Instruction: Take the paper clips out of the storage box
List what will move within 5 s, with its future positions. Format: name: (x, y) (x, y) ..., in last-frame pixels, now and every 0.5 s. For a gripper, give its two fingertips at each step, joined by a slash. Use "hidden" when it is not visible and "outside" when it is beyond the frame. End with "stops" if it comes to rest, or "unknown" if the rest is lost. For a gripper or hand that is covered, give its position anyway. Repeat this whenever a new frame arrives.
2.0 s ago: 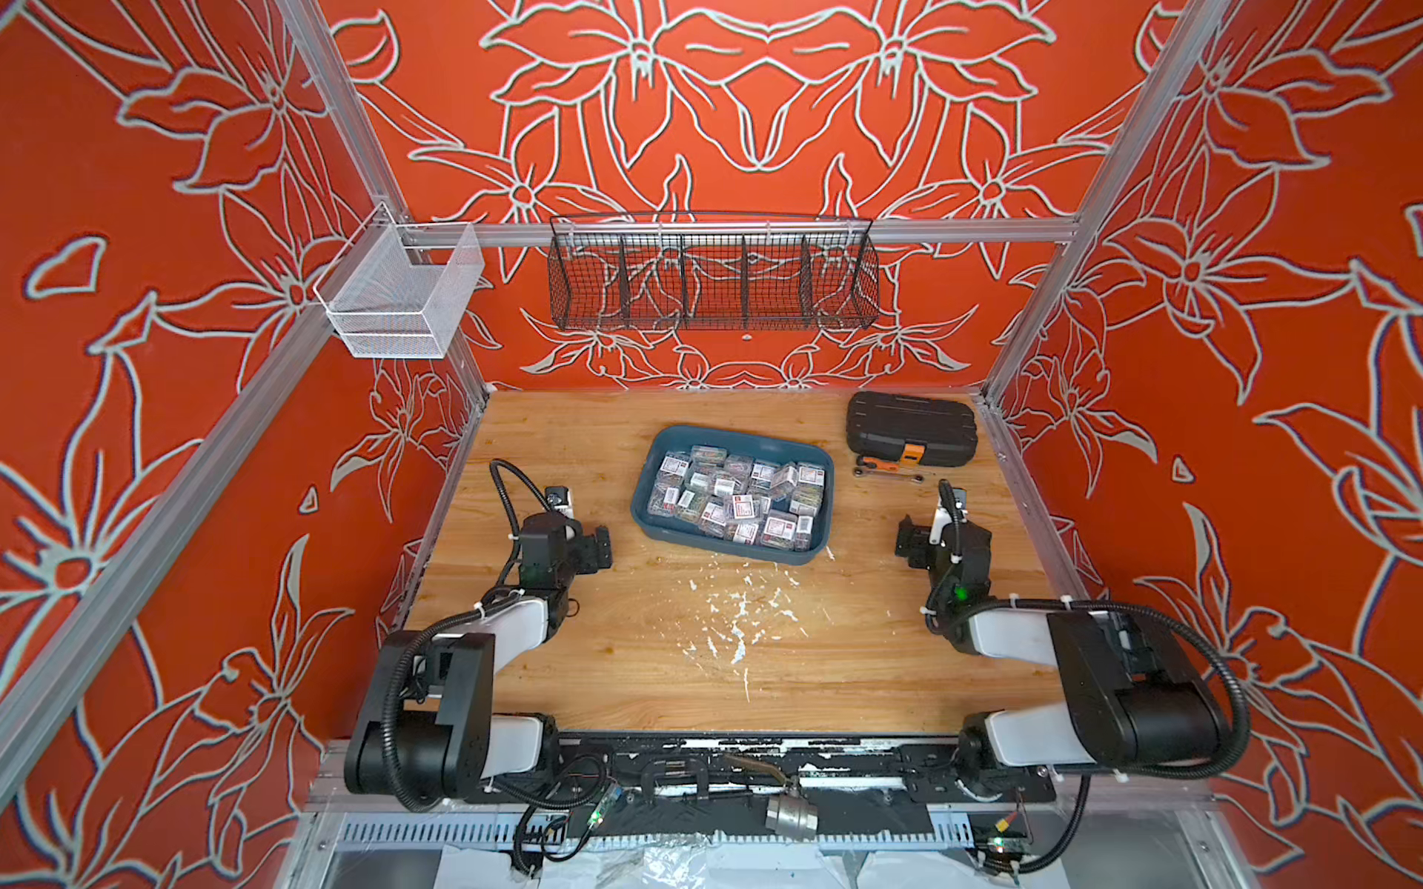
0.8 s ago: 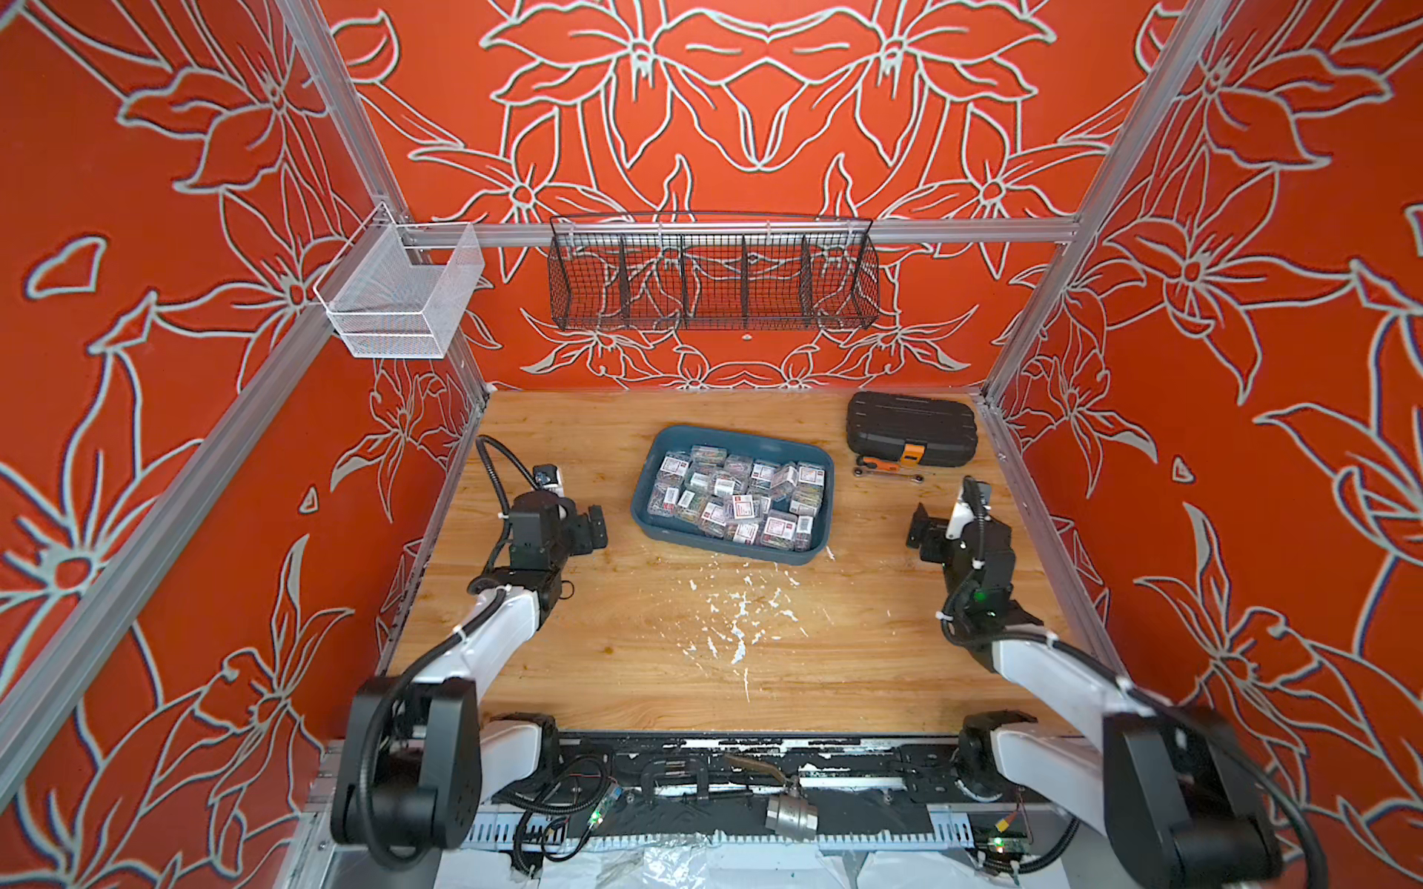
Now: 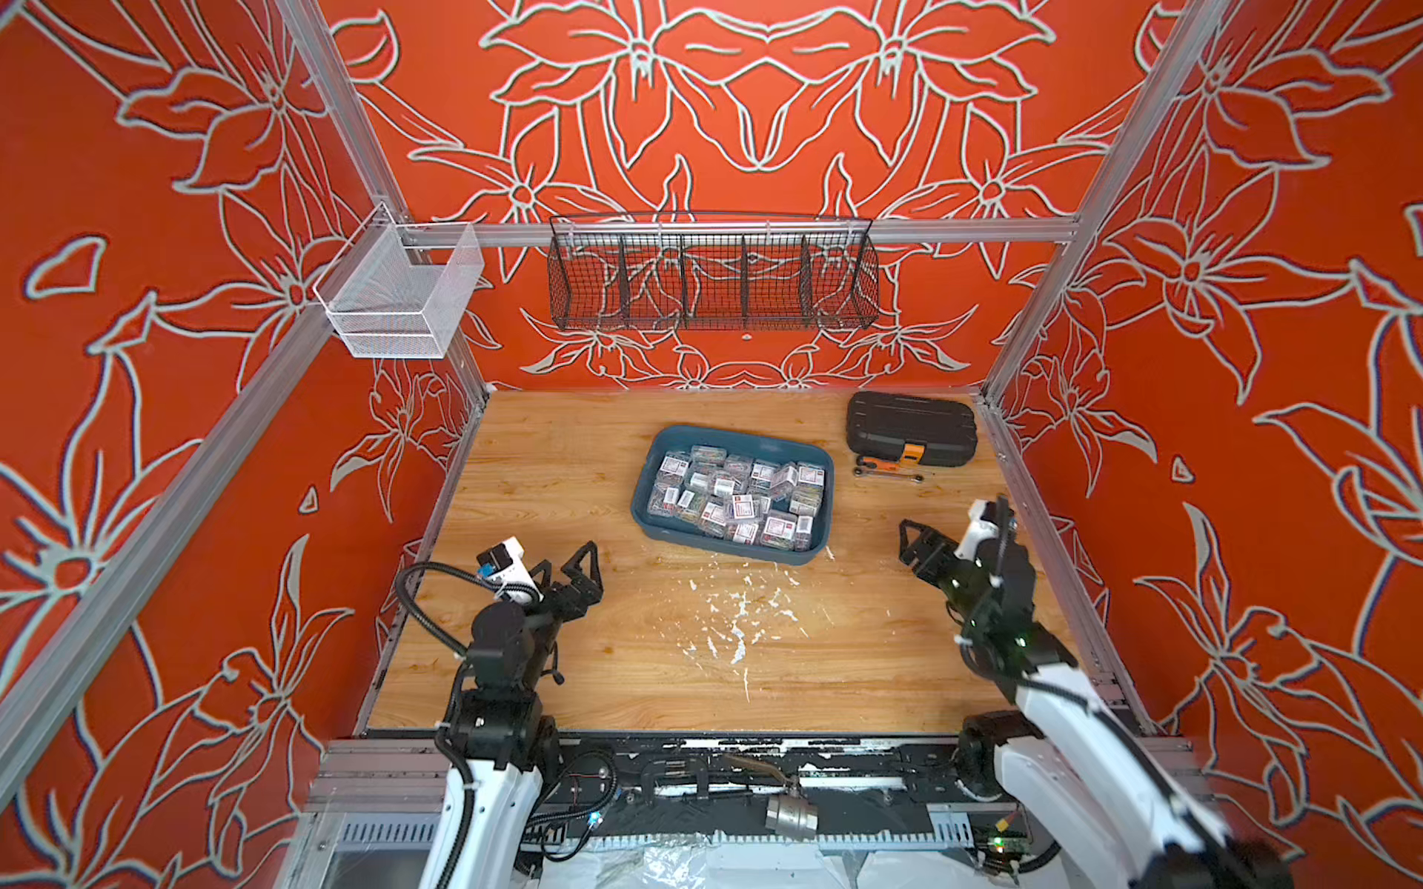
left gripper: (594, 542)/(567, 567) (623, 509)/(605, 502) (643, 506)/(632, 490) (651, 507)/(644, 486) (661, 518)/(652, 497) (669, 530)/(658, 509) (644, 536)/(635, 510) (625, 573)/(616, 549) stops
right gripper: (903, 551)/(903, 522) (832, 542)/(838, 520) (827, 534)/(832, 509) (828, 534)/(832, 507) (831, 532)/(836, 506) (834, 521)/(838, 497) (828, 496)/(831, 472) (797, 481)/(802, 457) (789, 486)/(796, 465) (782, 490)/(790, 472) (791, 475)/(800, 457)

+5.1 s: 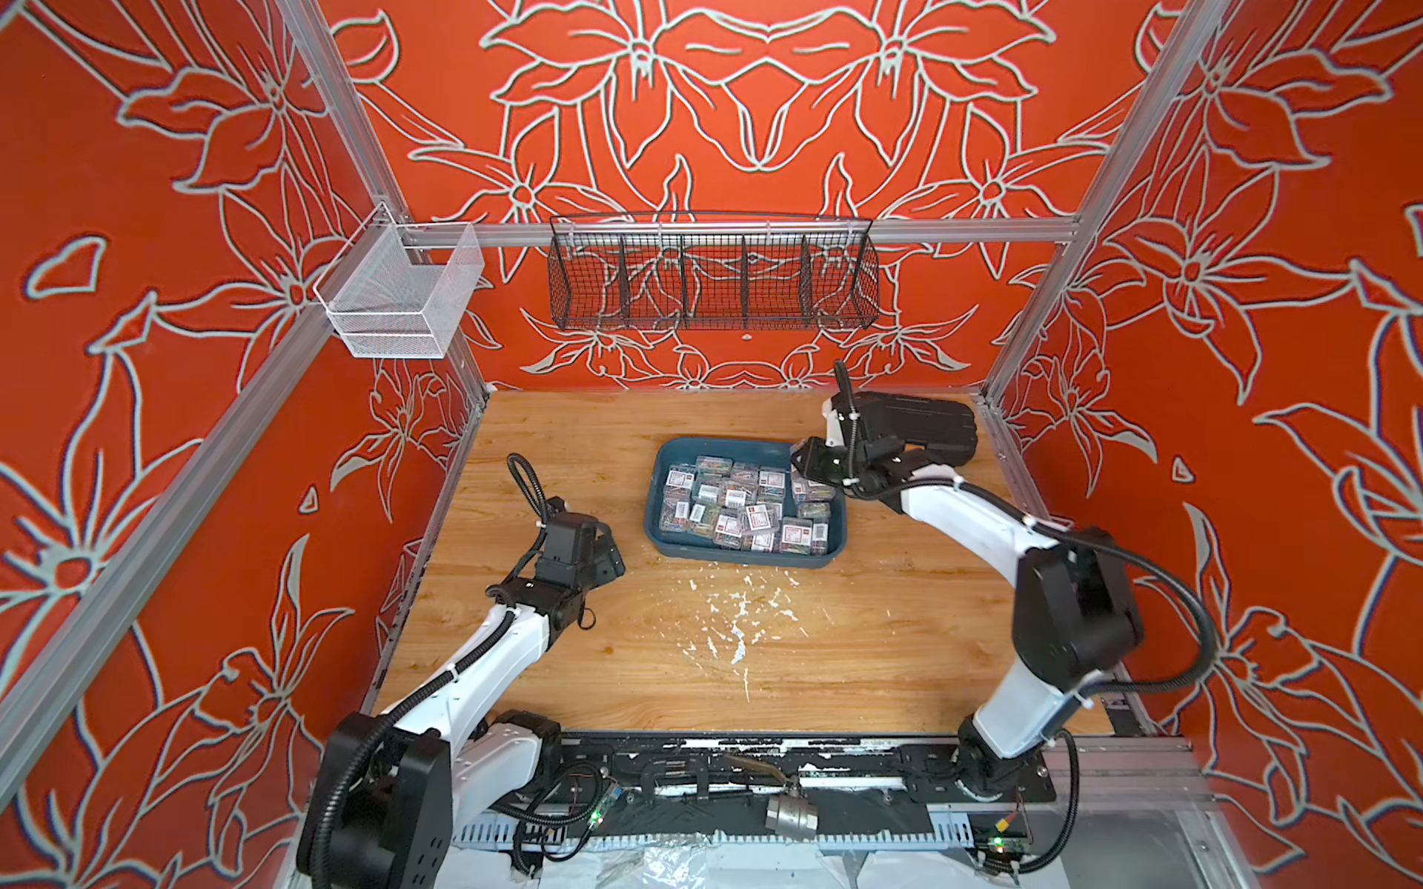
small clear paper clip box: (800, 476) (836, 551) (782, 581) (754, 573) stops
right gripper: (794, 471)/(803, 453) (827, 569)/(845, 547) (768, 587)/(789, 569) (739, 577)/(760, 560) (743, 565)/(761, 548) (751, 566)/(763, 545) (751, 567)/(763, 546) (765, 568)/(773, 544) (764, 547)/(768, 522) (748, 520)/(748, 495) (737, 518)/(738, 493)

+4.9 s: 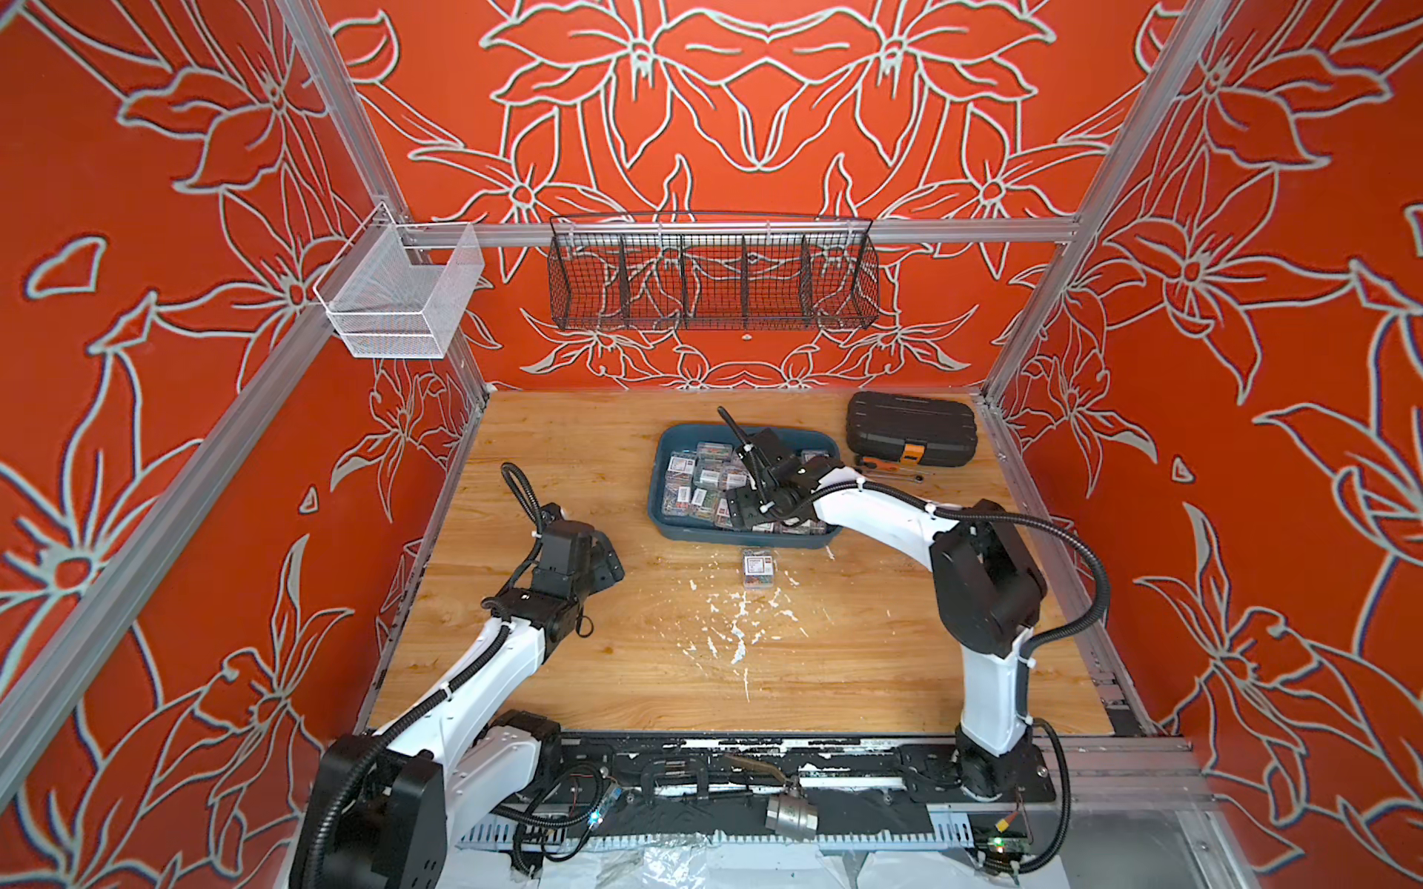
small clear paper clip box: (758, 500) (756, 502) (757, 509) (758, 516) (785, 556) hidden hidden hidden hidden hidden hidden
right gripper: (736, 518)/(736, 493) (740, 518)/(745, 493) (744, 528)/(753, 503) (748, 537)/(760, 513) (769, 578)/(789, 556) (781, 588)/(794, 565) (793, 598)/(798, 574) (795, 603)/(795, 579) (783, 599)/(783, 575) (772, 592)/(774, 565) (773, 586)/(773, 559)

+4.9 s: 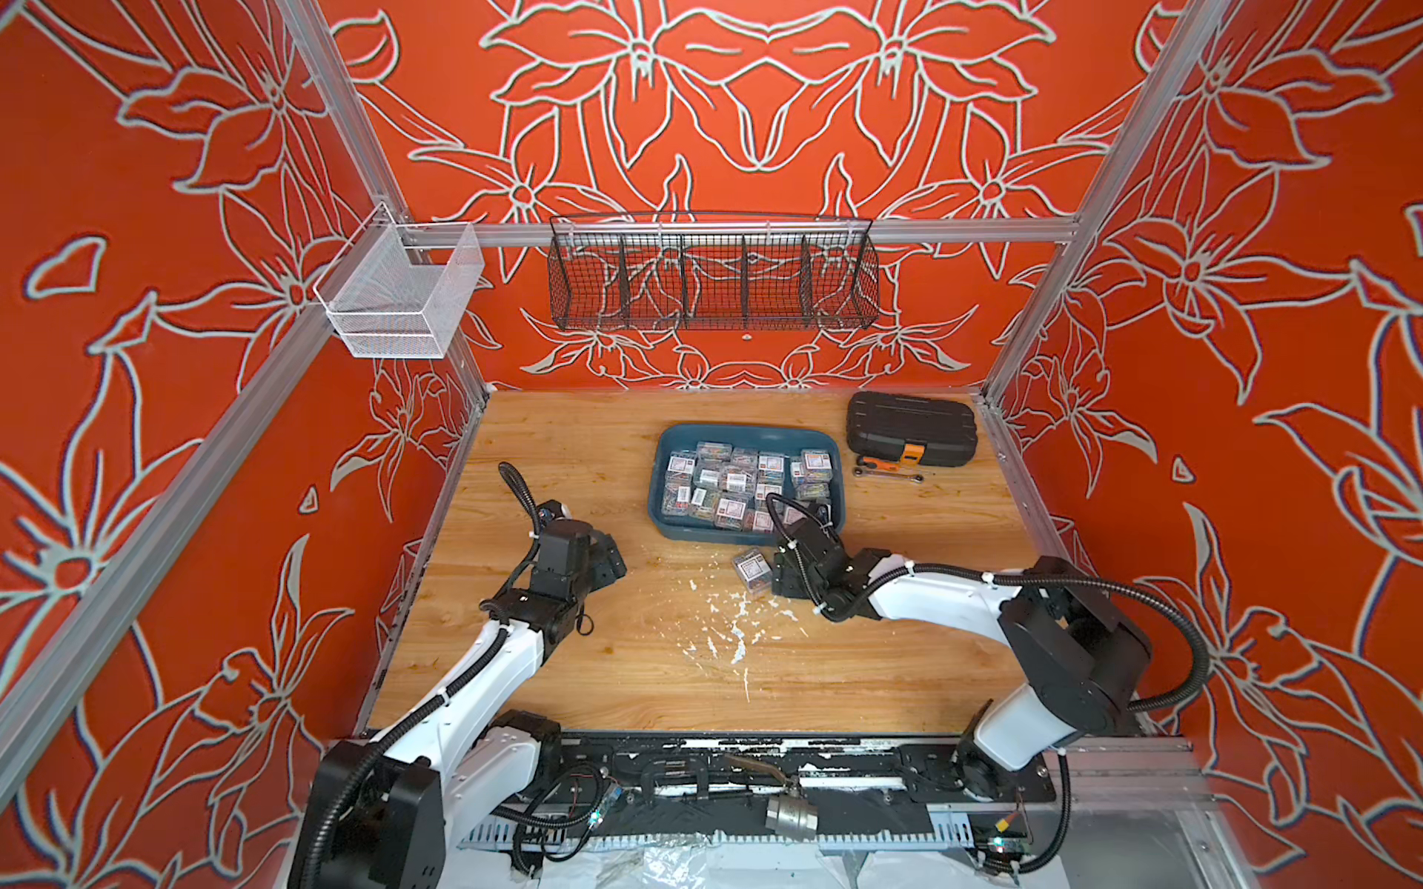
left gripper: (625, 573)/(616, 551) (629, 578)/(620, 551) (684, 576)/(666, 555) (724, 574)/(708, 554) (745, 571)/(732, 552) (747, 566)/(733, 549) (729, 561)/(724, 537) (671, 570)/(666, 539) (634, 576)/(623, 545) stops
right gripper: (774, 587)/(774, 560) (769, 582)/(769, 553) (759, 584)/(759, 557) (767, 586)/(767, 559) (780, 588)/(780, 559) (789, 589)/(789, 558) (793, 568)/(793, 538) (766, 525)/(766, 497) (763, 503)/(763, 476) (787, 499)/(791, 476) (795, 500)/(800, 479)

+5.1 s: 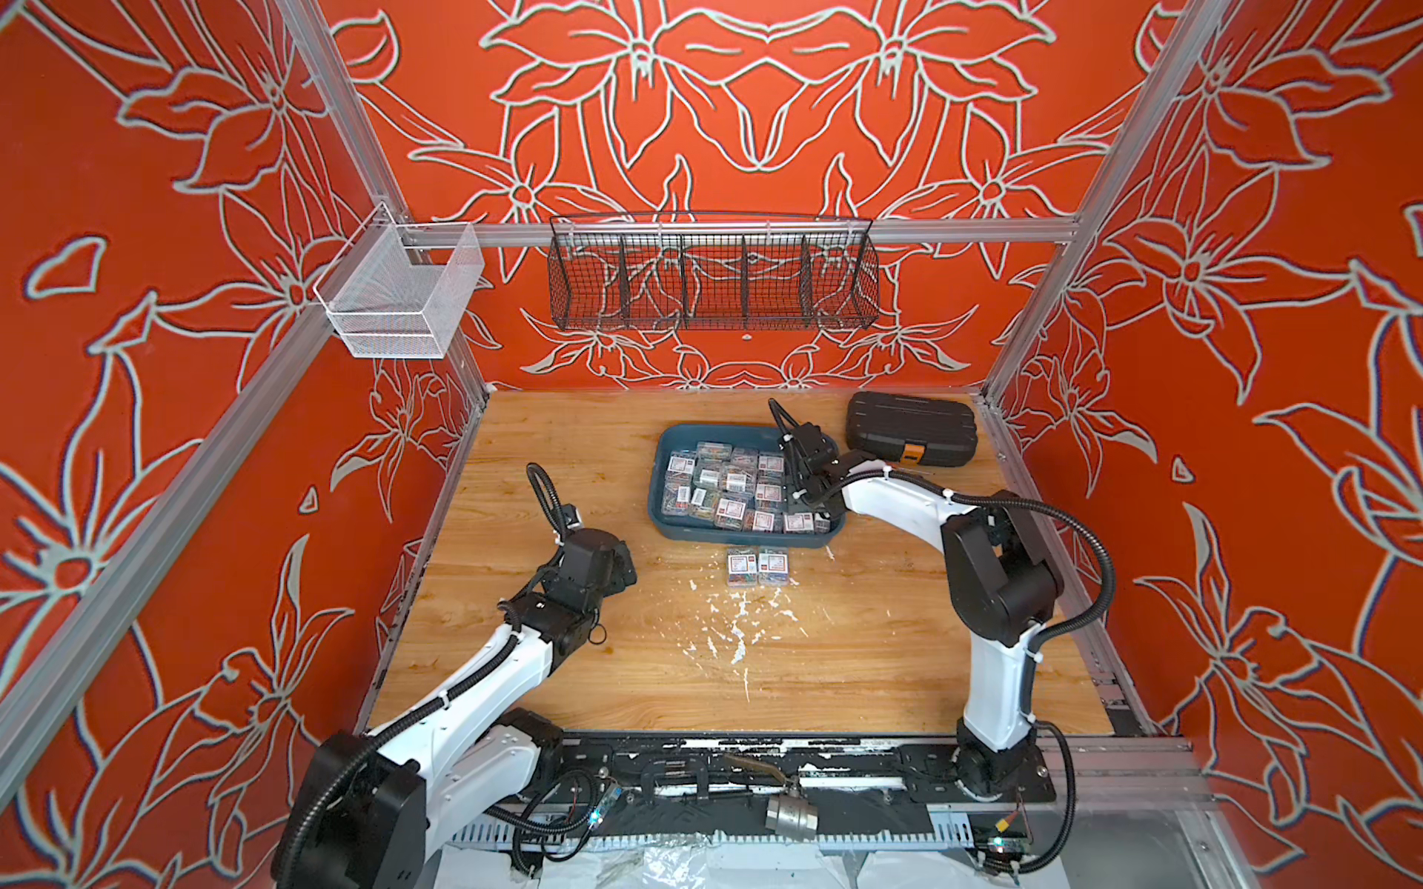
small clear paper clip box: (807, 496) (805, 493) (809, 487) hidden hidden (840, 602) hidden hidden hidden (807, 598) (806, 598)
right gripper: (796, 500)/(800, 480) (796, 498)/(803, 480) (803, 493)/(809, 473) (814, 507)/(816, 480) (832, 551)/(834, 525) (839, 607)/(839, 580) (819, 611)/(819, 584) (802, 599)/(802, 573) (795, 594)/(795, 568) (788, 580)/(788, 553) (798, 592)/(798, 565)

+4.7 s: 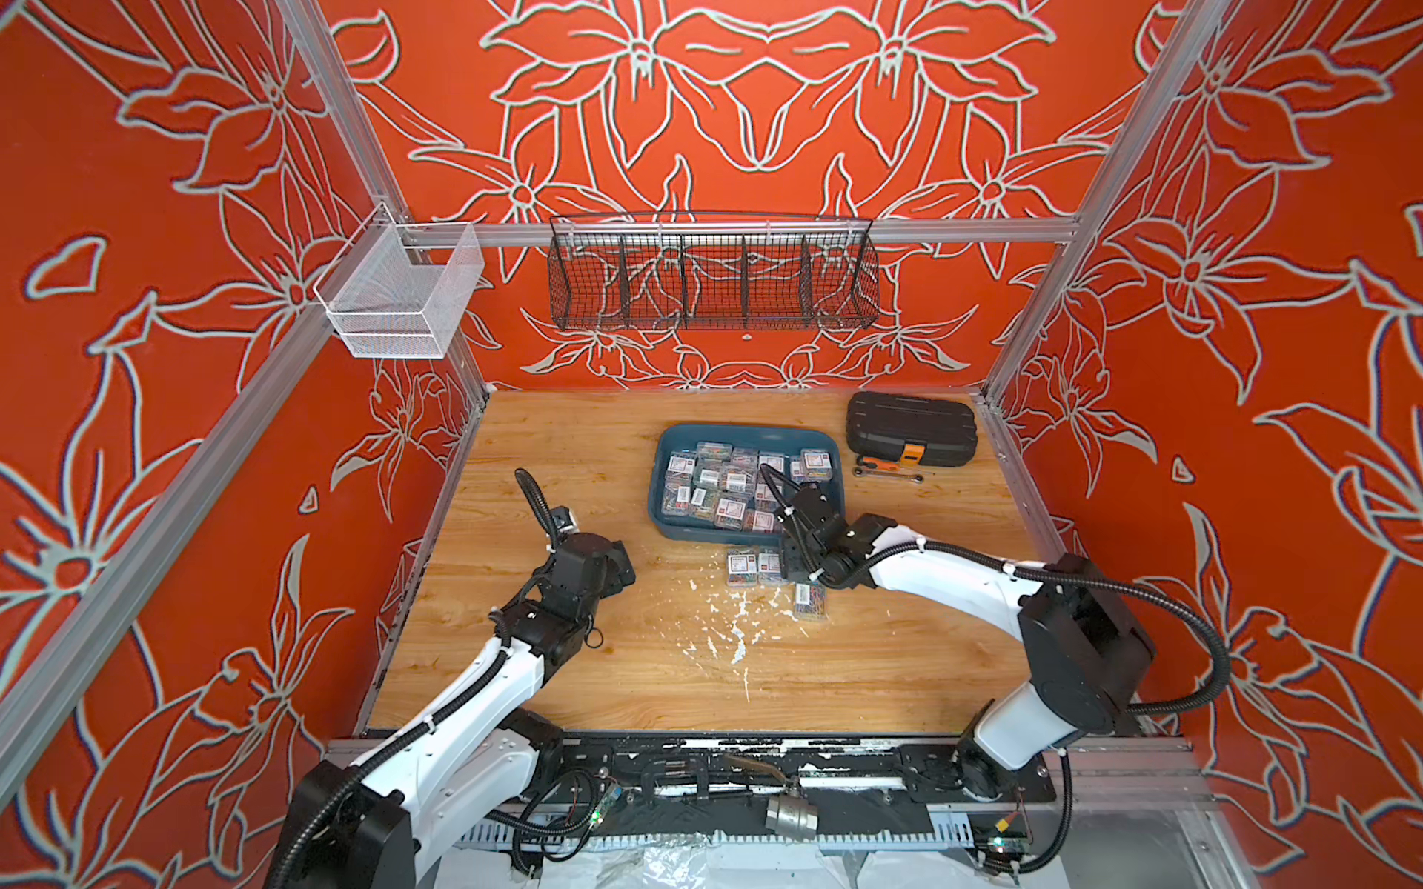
small clear paper clip box: (807, 598) (805, 598) hidden hidden hidden hidden hidden (799, 568) stops
right gripper: (785, 573)/(785, 547) (807, 605)/(807, 576) (801, 611)/(798, 581) (787, 611)/(780, 580) (782, 603)/(779, 572) (786, 599)/(785, 567) (809, 591)/(809, 562) (818, 582)/(820, 556) (814, 579)/(814, 551) (822, 568)/(823, 539) (830, 556)/(834, 525)

